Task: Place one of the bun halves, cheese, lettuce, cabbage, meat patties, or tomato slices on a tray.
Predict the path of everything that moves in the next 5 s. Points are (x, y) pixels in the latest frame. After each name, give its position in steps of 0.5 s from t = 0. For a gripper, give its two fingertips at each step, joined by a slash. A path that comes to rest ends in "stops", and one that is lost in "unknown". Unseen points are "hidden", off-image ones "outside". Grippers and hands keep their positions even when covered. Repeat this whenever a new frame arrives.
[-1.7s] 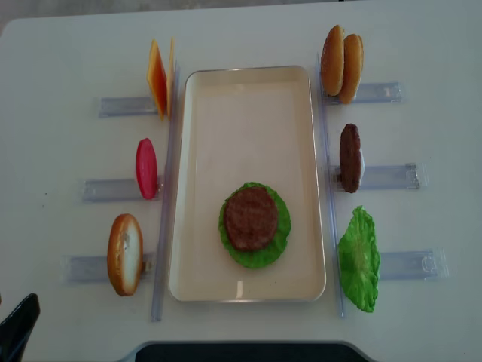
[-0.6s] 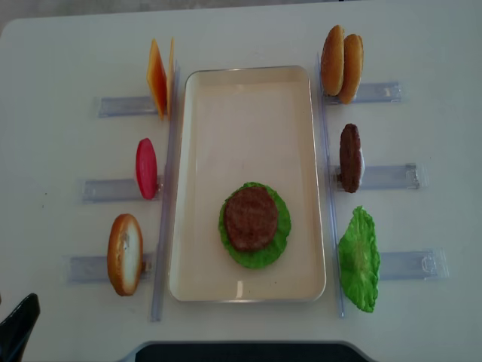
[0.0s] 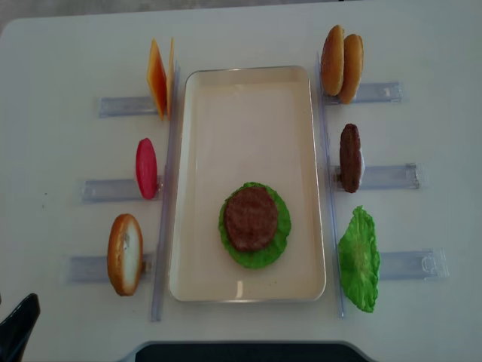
black robot gripper: (0, 297)/(35, 294) (0, 288)/(24, 285) (0, 279)/(12, 277) (0, 178)/(9, 173) (2, 80)/(47, 77) (36, 33)/(74, 28) (61, 23)/(95, 16) (91, 26)/(125, 20) (136, 31)/(170, 25) (150, 47)/(183, 41) (158, 65)/(190, 60)

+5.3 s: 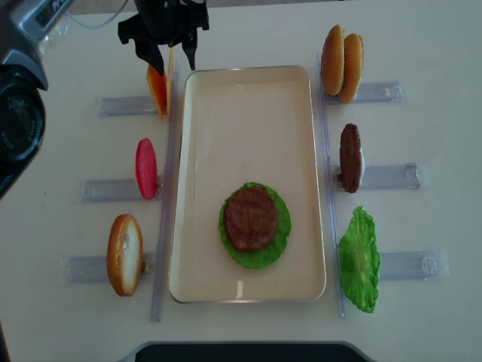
orange cheese slice: (170, 78) (170, 78) (170, 78) (170, 78) (170, 78) (170, 78) (170, 79) (169, 79) (170, 62) (166, 41) (153, 35)
black robot gripper: (162, 75)/(194, 70) (155, 72)/(186, 66) (155, 73)/(185, 68) (158, 75)/(187, 70) (158, 75)/(186, 71) (159, 75)/(184, 71) (164, 74)/(176, 72) (166, 73)/(173, 72) (165, 52)/(172, 51) (159, 29)/(165, 28) (144, 24)/(151, 23)

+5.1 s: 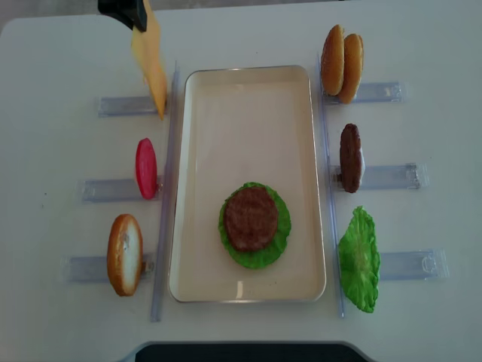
orange cheese slice: (146, 41) (105, 124) (87, 189) (155, 187) (208, 190) (240, 199) (239, 186) (240, 182) (244, 183) (248, 185) (250, 190)
black robot gripper: (138, 31)/(145, 31) (96, 116)/(103, 116) (77, 183)/(84, 182) (144, 181)/(150, 180) (196, 184)/(202, 182) (227, 194)/(233, 190) (226, 183)/(232, 179) (227, 180)/(233, 175) (232, 181)/(238, 177) (237, 183)/(243, 179) (239, 187)/(245, 183)

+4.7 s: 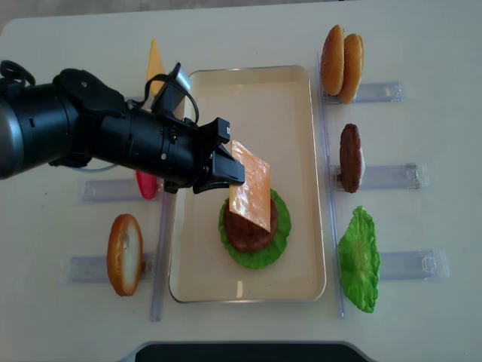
orange cheese slice: (250, 186) (250, 192) (249, 198) (254, 199) (259, 199) (262, 200) (260, 204) (257, 210) (256, 212) stops
brown meat patty: (251, 219) (251, 219) (251, 219) (255, 221) (258, 222) stops
green lettuce leaf: (255, 225) (255, 225) (255, 225) (258, 227) (262, 229) stops
black robot gripper: (239, 183)/(245, 179) (239, 190)/(245, 186) (240, 196)/(246, 192) (244, 196)/(250, 192) (248, 196)/(254, 192) (251, 197)/(257, 193) (246, 202)/(257, 197) (237, 210)/(260, 199) (224, 222)/(255, 209) (211, 223)/(241, 214) (169, 127)/(206, 123)

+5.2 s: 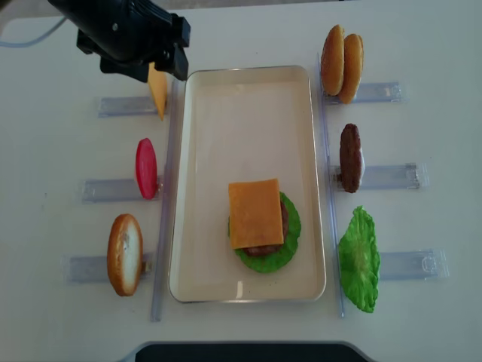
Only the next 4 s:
black robot gripper: (146, 81)/(186, 78) (86, 83)/(127, 82) outside outside outside outside outside (0, 296)/(30, 293) (0, 297)/(34, 294)

